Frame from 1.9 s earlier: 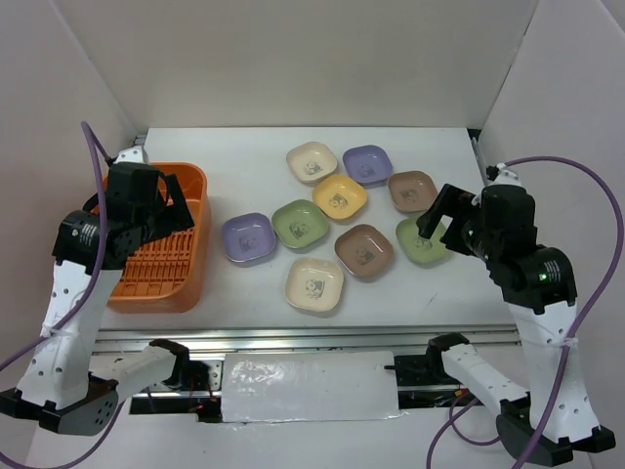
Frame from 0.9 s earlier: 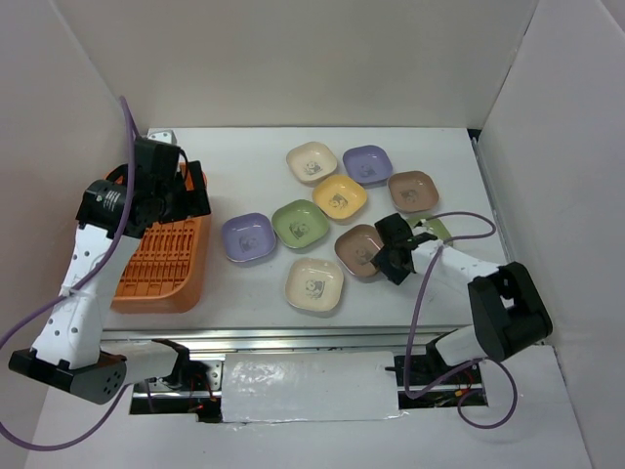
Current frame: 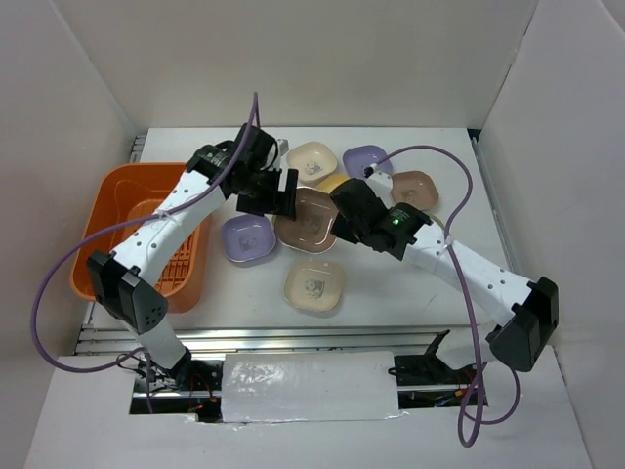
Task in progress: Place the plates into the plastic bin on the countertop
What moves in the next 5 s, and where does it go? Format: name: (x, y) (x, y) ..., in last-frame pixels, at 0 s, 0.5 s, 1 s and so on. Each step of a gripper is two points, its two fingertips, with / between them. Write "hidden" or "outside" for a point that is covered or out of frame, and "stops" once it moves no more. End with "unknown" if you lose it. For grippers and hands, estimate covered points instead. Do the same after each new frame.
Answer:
brown square plate: (307, 220) (296, 207) (194, 202) (155, 207) (159, 217) (161, 222) stops
cream square plate: (314, 284) (314, 284) (314, 284) (314, 284) (314, 284) (314, 284) (311, 258) (295, 228) (200, 170) (150, 190) (155, 193)
robot's left gripper: (263, 214)/(293, 217) (266, 210)/(266, 210) (140, 201)/(140, 201) (148, 235)/(148, 235) (157, 232)/(169, 202) (173, 201)/(201, 177) (249, 233)/(284, 232) (284, 246)/(284, 246) (175, 194)/(175, 194) (138, 218)/(138, 218) (141, 219)/(141, 219)
robot's right gripper: (338, 226)/(338, 226) (317, 211)/(347, 225) (343, 216)/(370, 233) (337, 228)/(364, 243) (324, 256)/(353, 266) (333, 289)/(344, 292) (333, 265)/(333, 265) (331, 246)/(354, 256) (336, 235)/(362, 253) (313, 231)/(338, 248) (322, 232)/(347, 249)

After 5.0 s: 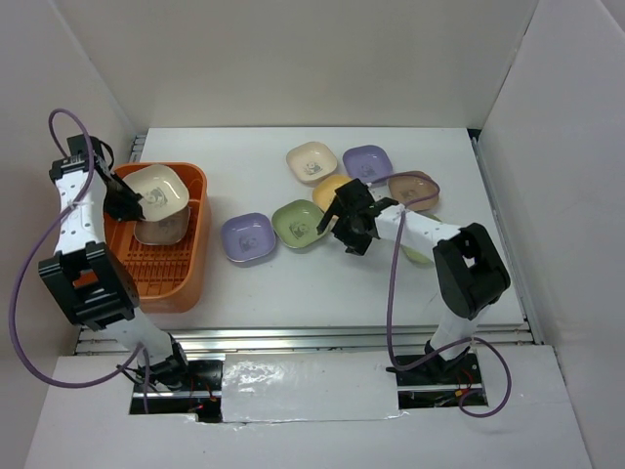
cream square plate: (154, 192) (163, 205) (152, 220) (155, 226) (155, 226) (155, 226) (155, 226) (155, 226) (155, 226) (155, 226) hidden
green square plate: (300, 224) (300, 224) (300, 224) (300, 224) (301, 225) (291, 223) (267, 216) (199, 184) (149, 183) (148, 197) (152, 223)
robot's left gripper: (141, 218)/(141, 218) (143, 226)/(143, 226) (125, 222)/(158, 211) (120, 215)/(154, 195) (125, 227)/(158, 205) (181, 203)/(214, 193) (257, 208)/(275, 212) (216, 181)/(216, 181) (120, 191)/(120, 191) (130, 202)/(130, 202) (101, 205)/(137, 198)
robot's right gripper: (321, 233)/(347, 249) (330, 233)/(356, 248) (327, 234)/(353, 249) (320, 227)/(344, 245) (325, 237)/(326, 238) (330, 233)/(330, 233) (322, 223)/(322, 223) (322, 213)/(353, 224) (340, 227)/(370, 238) (345, 224)/(373, 235) (347, 223)/(374, 234)

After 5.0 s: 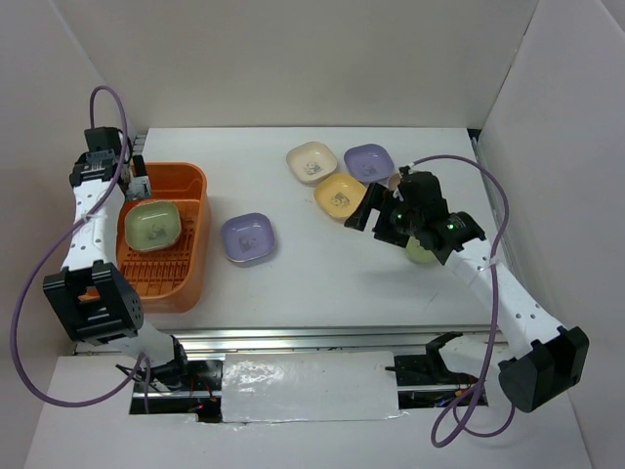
yellow square plate: (341, 195) (341, 195) (339, 193) (336, 191) (334, 192) (306, 210) (295, 205) (163, 180) (149, 204) (152, 226) (152, 226)
robot's left gripper: (101, 203)/(137, 196) (109, 200)/(143, 180) (137, 214)/(172, 196) (146, 216)/(184, 204) (154, 215)/(192, 205) (207, 190)/(243, 188) (272, 211)/(272, 211) (141, 199)/(141, 199) (128, 223)/(128, 223) (115, 226)/(149, 214) (122, 232)/(155, 212)
robot's right gripper: (347, 222)/(375, 234) (360, 217)/(385, 237) (346, 216)/(368, 233) (343, 210)/(362, 229) (342, 200)/(353, 214) (332, 222)/(332, 222) (326, 218)/(327, 218) (335, 219)/(365, 234) (338, 221)/(367, 236) (317, 225)/(346, 236) (261, 228)/(287, 231)

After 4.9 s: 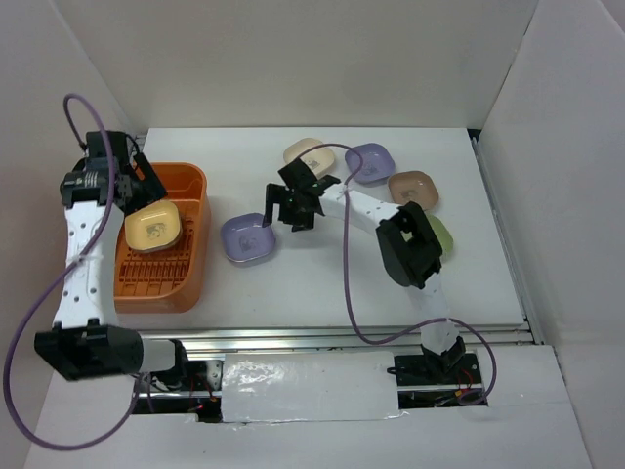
purple square plate: (248, 237) (257, 236) (280, 206) (243, 177) (180, 192) (150, 212) (151, 223) stops
green square plate: (425, 238) (425, 238) (425, 238) (425, 238) (425, 238) (425, 238) (425, 238) (425, 238) (376, 243) (331, 235) (246, 202)
robot's left gripper: (122, 216)/(157, 198) (137, 246)/(167, 223) (224, 216)/(256, 209) (238, 187)/(238, 187) (139, 214)/(139, 214) (113, 224)/(142, 215) (129, 190)/(165, 177) (162, 212)/(198, 201) (169, 192)/(207, 185) (272, 216)/(300, 223) (247, 203)/(247, 203)
robot's right gripper: (265, 225)/(292, 229) (281, 240)/(281, 240) (312, 207)/(312, 207) (297, 204)/(331, 212) (327, 215)/(360, 224) (331, 215)/(363, 223) (396, 229)/(417, 255) (427, 244)/(439, 273) (413, 260)/(413, 260) (338, 242)/(338, 242) (335, 234)/(364, 252)

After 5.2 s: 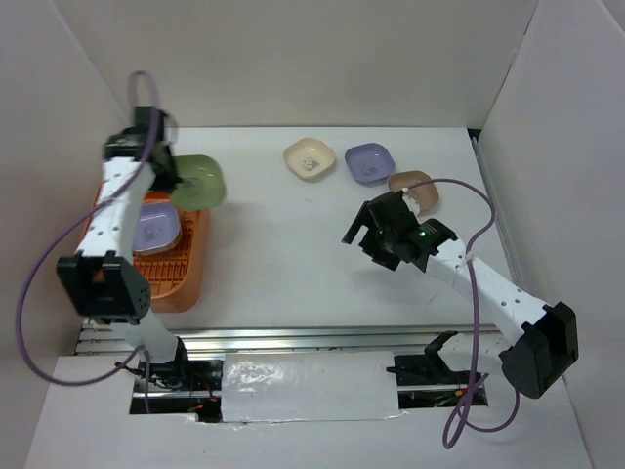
green square plate: (193, 183) (157, 204) (147, 222) (149, 226) (149, 226) (149, 226) (149, 226) (149, 226) (149, 226) (149, 226) hidden
brown square plate: (413, 191) (413, 191) (413, 191) (413, 192) (410, 193) (384, 198) (308, 204) (246, 190) (142, 198) (142, 212) (148, 225)
robot's left gripper: (172, 191)/(172, 191) (123, 218)/(123, 218) (119, 204)/(155, 193) (118, 221)/(157, 205) (134, 222)/(172, 210) (218, 174)/(255, 176) (278, 194)/(296, 199) (213, 183)/(213, 183) (112, 208)/(112, 208) (104, 209)/(128, 196) (118, 197)/(155, 182)
robot's right gripper: (345, 239)/(373, 257) (344, 240)/(372, 256) (362, 223)/(386, 243) (399, 206)/(411, 233) (416, 206)/(418, 214) (393, 216)/(393, 216) (341, 219)/(341, 219) (346, 200)/(371, 220) (343, 206)/(365, 225) (344, 193)/(364, 215) (354, 149)/(371, 172)

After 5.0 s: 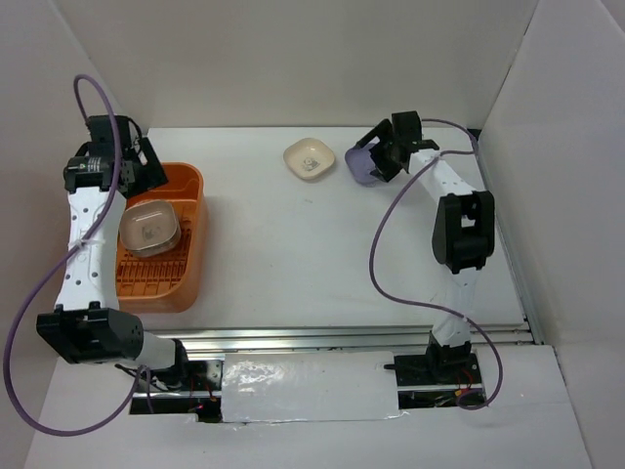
purple square plate: (369, 163) (369, 163) (368, 165) (361, 177) (322, 191) (187, 165) (134, 197) (141, 224) (147, 224) stops
cream square plate: (309, 158) (309, 158) (309, 158) (309, 158) (309, 158) (309, 158) (309, 158) (309, 158) (309, 158) (311, 159) (316, 176)
robot's left gripper: (119, 196)/(155, 182) (129, 216)/(167, 205) (142, 206)/(181, 197) (245, 162)/(281, 164) (293, 189)/(293, 190) (169, 180)/(169, 180) (109, 214)/(109, 214) (102, 221)/(136, 204) (117, 214)/(156, 200) (140, 217)/(179, 207) (183, 201)/(221, 199)
robot's right gripper: (354, 149)/(371, 172) (373, 167)/(386, 191) (388, 183)/(388, 183) (385, 190)/(385, 190) (346, 192)/(349, 194) (347, 192)/(368, 211) (323, 187)/(344, 205) (322, 161)/(342, 179) (317, 169)/(334, 189) (322, 175)/(327, 181) (339, 189)/(339, 189)

